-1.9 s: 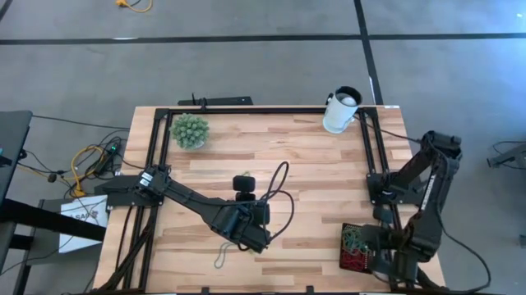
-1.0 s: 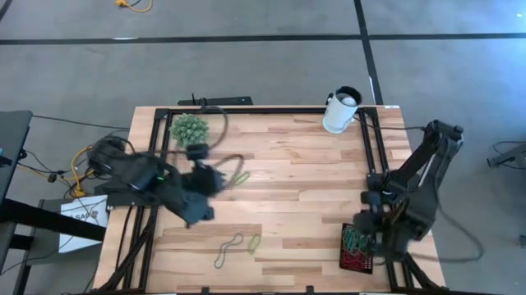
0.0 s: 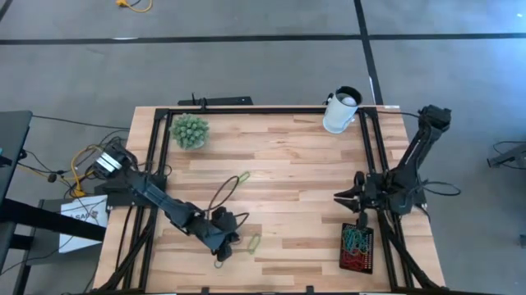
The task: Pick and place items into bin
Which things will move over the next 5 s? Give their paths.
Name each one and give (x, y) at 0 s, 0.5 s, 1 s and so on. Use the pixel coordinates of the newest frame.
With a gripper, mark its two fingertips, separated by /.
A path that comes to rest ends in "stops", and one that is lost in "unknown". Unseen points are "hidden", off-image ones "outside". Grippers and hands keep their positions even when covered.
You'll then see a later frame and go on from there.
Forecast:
grey rubber band: (228, 250) (228, 250) (229, 250) (229, 250) (229, 250) hidden (293, 202) (295, 198) (294, 196) stops
robot's left gripper: (240, 238)/(240, 240) (235, 233)/(236, 235) (237, 231)/(237, 233) (242, 234)/(243, 237) (238, 233)/(238, 235) (258, 227)/(258, 227) (291, 200)/(291, 200) (297, 191)/(297, 191) (295, 188)/(295, 188) (290, 185)/(290, 185) (291, 186)/(291, 186)
robot's right gripper: (334, 199)/(334, 196) (329, 189)/(329, 186) (328, 184)/(328, 181) (328, 184)/(328, 182) (327, 186)/(328, 183) (327, 188)/(327, 186) (324, 204)/(324, 201) (312, 190)/(312, 187) (294, 193)/(294, 190) (295, 195)/(296, 192) (292, 191)/(293, 188)

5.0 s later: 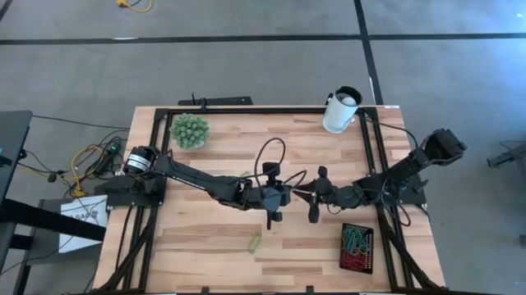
grey rubber band: (292, 194) (292, 194) (294, 196) (295, 199) (329, 219) (356, 235) (361, 242) (361, 243) stops
robot's left gripper: (291, 186)/(291, 186) (292, 187)/(292, 187) (292, 187)/(292, 187) (294, 198)/(294, 202) (284, 184)/(285, 190) (280, 184)/(281, 190) (280, 183)/(281, 190) (280, 183)/(281, 189) (281, 183)/(281, 189) (268, 195)/(268, 202) (251, 223)/(252, 230)
robot's right gripper: (292, 191)/(293, 188) (293, 190)/(293, 190) (295, 198)/(295, 197) (297, 197)/(297, 197) (323, 217)/(323, 217) (356, 232)/(356, 232) (365, 243)/(365, 242) (365, 246)/(365, 244) (363, 245)/(362, 243) (359, 242)/(359, 242) (346, 231)/(345, 230)

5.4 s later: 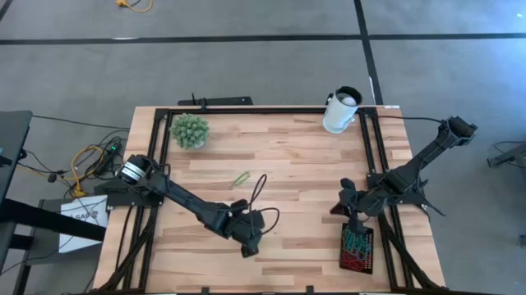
green paper clip: hidden hidden hidden hidden hidden hidden hidden hidden (306, 215) (355, 230) (361, 249)
robot's left gripper: (256, 227)/(257, 233) (256, 231)/(258, 238) (266, 224)/(266, 224) (275, 210)/(275, 210) (274, 206)/(274, 206) (274, 207)/(274, 207) (275, 209)/(275, 209) (275, 206)/(275, 211) (271, 204)/(271, 211) stops
robot's right gripper: (331, 214)/(330, 213) (319, 198)/(319, 197) (300, 206)/(300, 206) (286, 217)/(286, 213) (274, 215)/(274, 211) (274, 212)/(275, 207) (275, 210)/(275, 209) (276, 211)/(276, 211) (304, 215)/(304, 215) (355, 230)/(355, 230) (361, 255)/(361, 255)

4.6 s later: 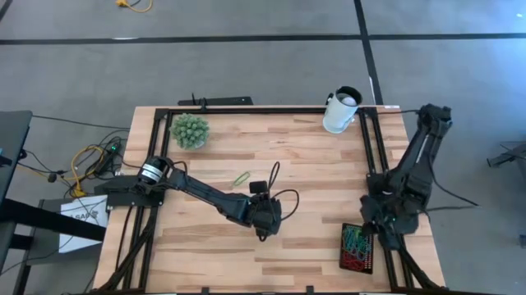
green paper clip: (364, 233) (361, 253) (359, 258) (356, 264) (353, 265) stops
robot's left gripper: (271, 201)/(272, 208) (271, 199)/(272, 206) (272, 195)/(272, 202) (253, 182)/(253, 188) (250, 177)/(251, 184) (245, 161)/(246, 168) (246, 180)/(248, 186) (244, 177)/(246, 182) (241, 177)/(244, 182) (248, 180)/(250, 186) (264, 189)/(264, 189)
robot's right gripper: (359, 234)/(359, 234) (359, 254)/(358, 253) (357, 261)/(356, 259) (362, 267)/(361, 265) (355, 259)/(355, 256) (363, 266)/(361, 263) (335, 231)/(333, 227) (313, 193)/(314, 190) (309, 192)/(310, 189) (306, 193)/(307, 190) (304, 194)/(305, 191)

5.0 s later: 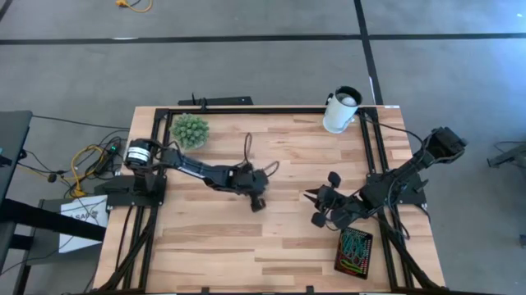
robot's left gripper: (264, 189)/(264, 189) (286, 199)/(286, 199) (284, 202)/(284, 202) (286, 202)/(286, 202) (286, 202)/(286, 202) (286, 201)/(286, 201) stops
robot's right gripper: (304, 194)/(305, 191) (293, 209)/(293, 205) (289, 203)/(289, 200) (287, 202)/(288, 198) (287, 203)/(287, 202) (290, 204)/(290, 203) (291, 205)/(292, 200) (289, 201)/(290, 194) (287, 202)/(288, 195) stops

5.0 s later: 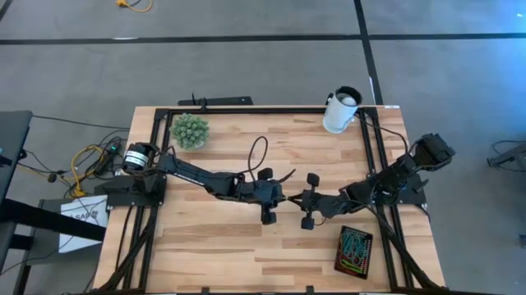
green paper clip: (287, 197) (311, 218) (335, 238) (358, 259) (356, 263) (353, 266) (348, 267) stops
robot's left gripper: (286, 197)/(286, 199) (279, 192)/(280, 199) (275, 192)/(277, 199) (275, 193)/(277, 199) (275, 193)/(277, 199) (274, 193)/(276, 199) (274, 193)/(275, 200) (262, 192)/(262, 198) (233, 170)/(234, 177) (198, 160)/(201, 167) (202, 189)/(200, 197)
robot's right gripper: (288, 199)/(288, 199) (300, 207)/(300, 206) (351, 257)/(351, 256) (357, 260)/(357, 259) (359, 266)/(358, 261) (375, 284)/(374, 280) (359, 271)/(358, 267) (357, 264)/(357, 259) (345, 204)/(344, 199) (372, 175)/(370, 170) (365, 150)/(365, 145)

